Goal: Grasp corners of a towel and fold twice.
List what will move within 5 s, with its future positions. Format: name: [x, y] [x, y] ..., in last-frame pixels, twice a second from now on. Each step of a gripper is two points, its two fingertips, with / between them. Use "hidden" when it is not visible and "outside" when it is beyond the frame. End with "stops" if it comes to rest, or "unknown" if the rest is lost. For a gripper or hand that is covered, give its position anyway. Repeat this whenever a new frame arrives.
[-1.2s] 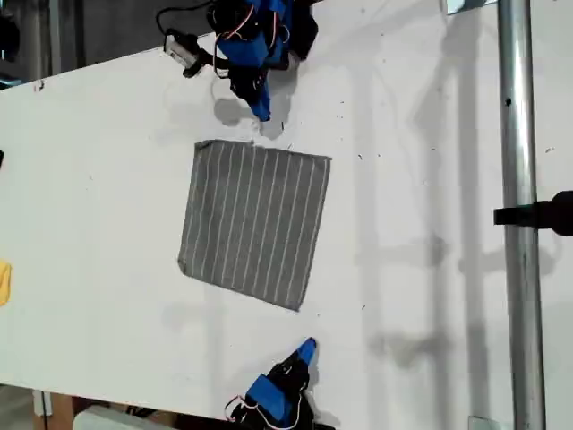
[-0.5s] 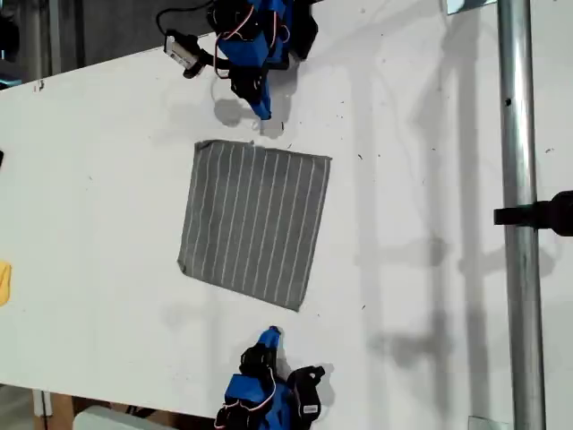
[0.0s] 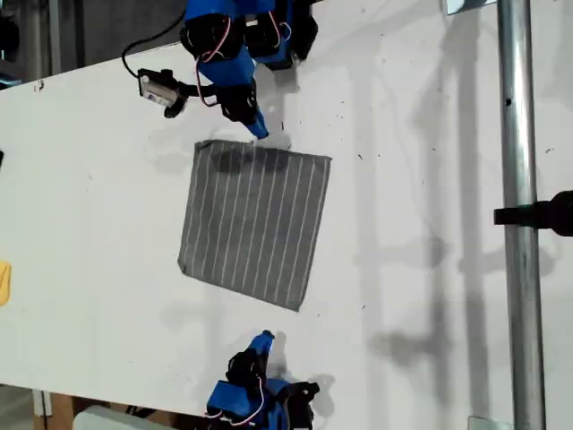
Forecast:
gray striped towel: [253, 220] [253, 220] [253, 220] [253, 220] [253, 220] [253, 220] [253, 220] [253, 220] [253, 220] [262, 223] [269, 225]
robot's left gripper: [270, 333]/[270, 333] [261, 332]/[261, 332] [261, 330]/[261, 330] [264, 329]/[264, 329] [268, 329]/[268, 329] [268, 313]/[269, 312] [272, 302]/[284, 289] [287, 297]/[297, 284] [287, 297]/[289, 294] [287, 288]/[288, 287] [291, 292]/[291, 291]
robot's right gripper: [259, 136]/[259, 136] [298, 162]/[298, 161] [299, 155]/[285, 142] [302, 166]/[289, 153] [307, 166]/[303, 163] [307, 168]/[306, 167] [309, 168]/[309, 168] [310, 171]/[310, 170] [309, 172]/[309, 172] [313, 176]/[313, 176] [309, 185]/[309, 184]

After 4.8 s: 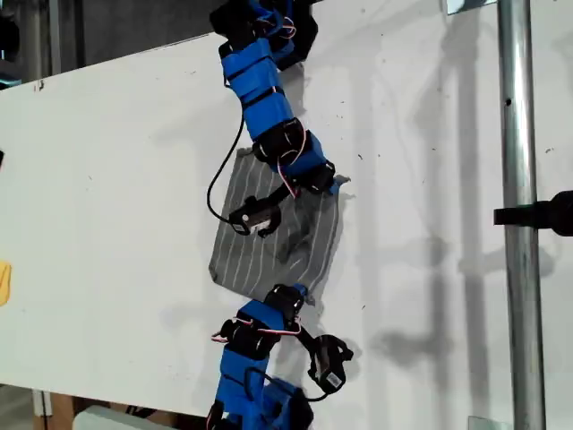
gray striped towel: [278, 228] [256, 219] [246, 218] [237, 216] [233, 217] [233, 218] [233, 218] [235, 213] [239, 205] [242, 198] [256, 186]
robot's left gripper: [300, 291]/[300, 291] [243, 283]/[243, 282] [197, 283]/[198, 283] [228, 276]/[228, 275] [224, 288]/[227, 279] [236, 325]/[239, 316] [290, 333]/[290, 331] [295, 333]/[295, 333] stops
robot's right gripper: [329, 190]/[329, 190] [255, 171]/[255, 170] [213, 158]/[213, 157] [249, 154]/[249, 154] [242, 142]/[234, 123] [252, 108]/[253, 75] [266, 96]/[276, 55] [252, 120]/[264, 82] [247, 152]/[255, 123] [250, 142]/[251, 141] [267, 99]/[268, 98]

